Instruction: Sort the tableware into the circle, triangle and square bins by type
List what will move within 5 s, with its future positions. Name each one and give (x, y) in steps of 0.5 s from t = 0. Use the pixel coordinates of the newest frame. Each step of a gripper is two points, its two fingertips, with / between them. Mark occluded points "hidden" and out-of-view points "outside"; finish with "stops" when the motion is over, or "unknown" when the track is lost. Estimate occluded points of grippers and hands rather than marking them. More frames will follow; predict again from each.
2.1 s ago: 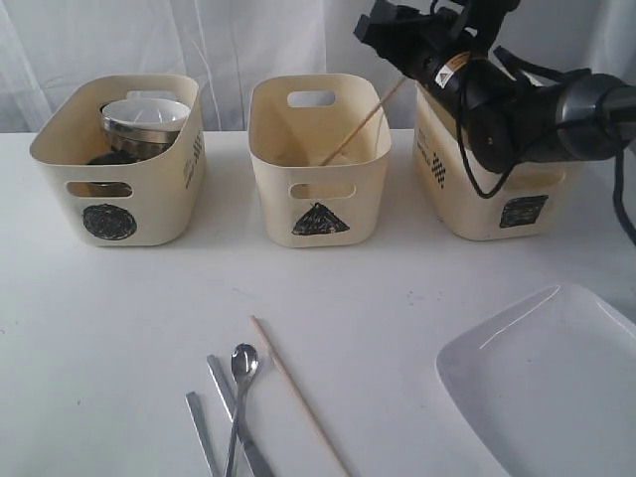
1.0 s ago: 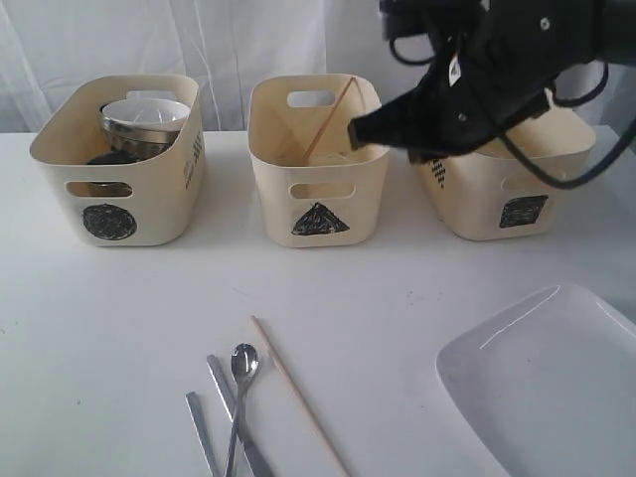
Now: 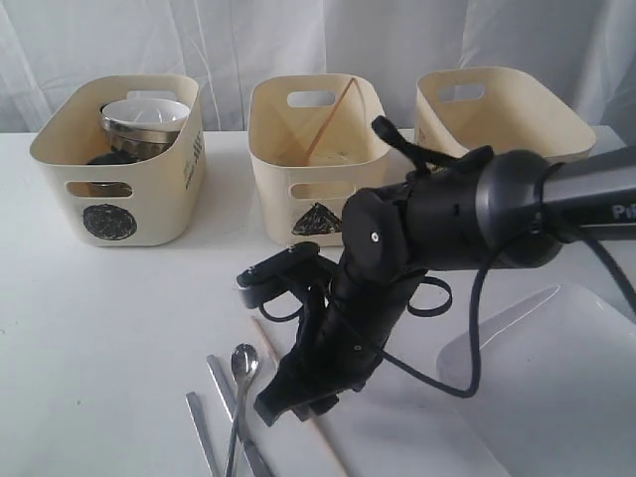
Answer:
wooden chopstick: (302, 398) (317, 403) (326, 291) (330, 100) (317, 73) (297, 146) (293, 162) stops
metal spoon: (237, 410) (237, 410) (237, 410) (237, 410) (237, 410) (237, 410) (237, 410) (237, 410) (237, 410) (237, 410) (243, 393)
metal table knife: (243, 434) (243, 434) (243, 434) (243, 434) (243, 434) (243, 434) (243, 434) (243, 434) (243, 434) (243, 434) (259, 400)
metal fork: (212, 461) (212, 461) (212, 461) (212, 461) (212, 461) (212, 461) (212, 461) (212, 461) (212, 461) (212, 461) (247, 456)
robot's right gripper: (294, 410)/(326, 383) (316, 416)/(321, 410) (282, 299)/(287, 294) (306, 83)/(312, 81) (311, 43)/(316, 42) (307, 97)/(338, 96) (260, 271)/(299, 265) (180, 395)/(221, 368) (211, 450)/(263, 409) (218, 436)/(253, 413) (245, 380)/(255, 373)

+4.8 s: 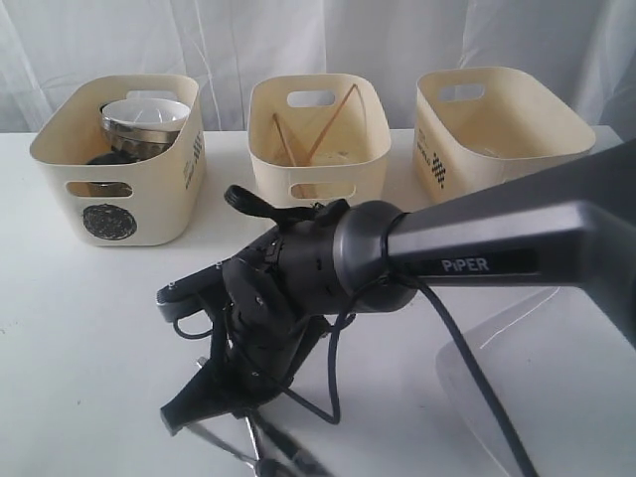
metal spoon: (246, 413) (238, 362) (246, 289) (301, 145) (375, 70) (359, 81) (293, 152) (292, 169) (291, 178) stops
metal table knife: (265, 426) (249, 360) (238, 321) (236, 313) stops
metal fork: (249, 460) (243, 450) stops
robot's right gripper: (233, 407)/(249, 396) (237, 353)/(247, 347) (235, 274)/(237, 272) (305, 61)/(308, 59) (396, 51)/(399, 52) (366, 41)/(368, 42) (328, 59)/(349, 66) (249, 82)/(250, 82) (300, 184)/(300, 184) (368, 198)/(368, 198) (470, 104)/(470, 104)

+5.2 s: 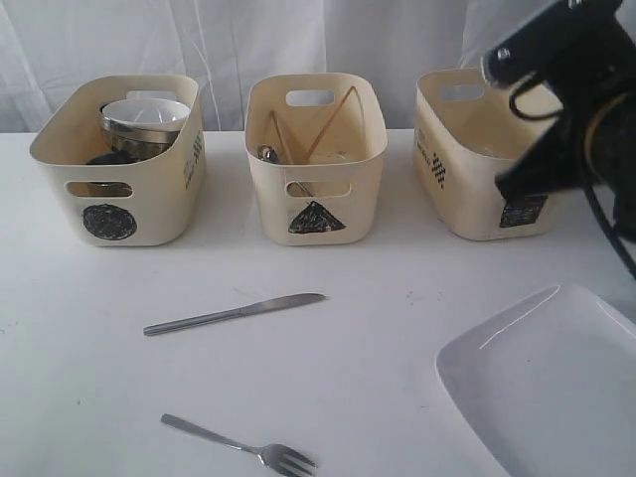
metal fork: (240, 446) (240, 446) (240, 446) (239, 448) (231, 454) (229, 436) (229, 436) (231, 431) (242, 387) (276, 226) (296, 129)
robot's right gripper: (582, 122)/(582, 122) (259, 343)/(260, 342) (258, 471)/(271, 433) outside/(293, 453) outside/(301, 472) outside/(283, 445) (238, 448)/(283, 383) outside/(282, 413) (265, 458)/(279, 429) (270, 365)/(284, 336) (379, 66)/(404, 53)

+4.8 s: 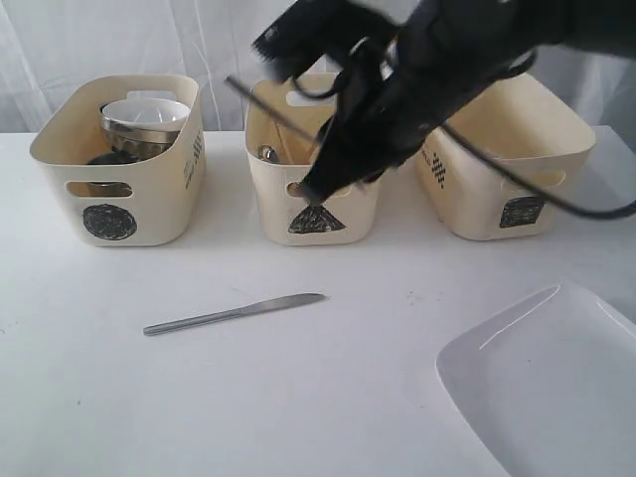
metal fork: (296, 129) hidden (312, 178) (310, 184) hidden hidden hidden (310, 186) hidden hidden hidden
robot's right gripper: (331, 169)/(351, 149) (354, 25)/(378, 15) (338, 93)/(361, 82) (370, 115)/(395, 105) (233, 244)/(251, 223) (218, 403)/(229, 376) (184, 271)/(200, 225) (168, 304)/(204, 271) (209, 346)/(222, 307) (203, 335)/(215, 296) (208, 362)/(220, 323)

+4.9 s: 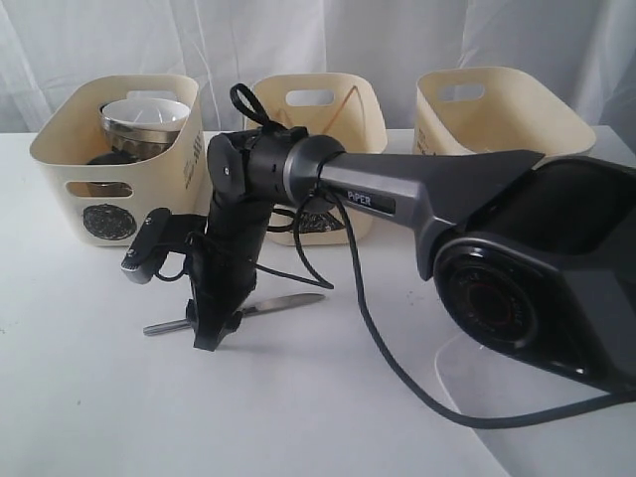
wooden chopstick: (319, 138) (319, 138) (319, 138) (319, 138) (319, 138) (319, 138) (319, 138) (315, 154) (310, 175) (308, 183) (308, 183)
metal table knife: (236, 313) (239, 330) (246, 339) (261, 332) (241, 271) (284, 172) (345, 68) (334, 112) (321, 161) (316, 181) (316, 181)
robot's right gripper: (205, 350)/(217, 311) (225, 362)/(233, 344) (242, 355)/(246, 348) (242, 340)/(246, 332) (225, 288)/(230, 281) (310, 83)/(317, 77) (336, 58)/(344, 57) (327, 76)/(344, 74) (335, 77)/(337, 77) (513, 156)/(513, 156) outside

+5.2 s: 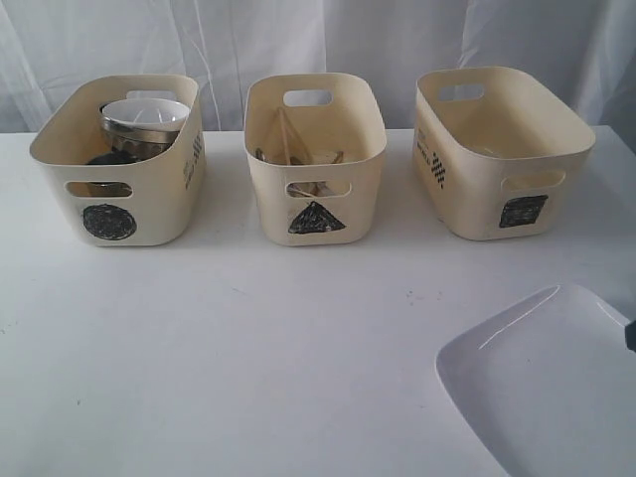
white square plate: (564, 390) (564, 390) (564, 390) (564, 390) (564, 390) (536, 380) (479, 362) (479, 360) (473, 349) (455, 326) (428, 269)
robot's right gripper: (630, 340)/(630, 340) (594, 312)/(610, 322) outside outside outside outside (582, 452)/(590, 462) (604, 447)/(616, 457) (591, 363)/(594, 365) (576, 346)/(580, 348) (554, 283)/(556, 285)

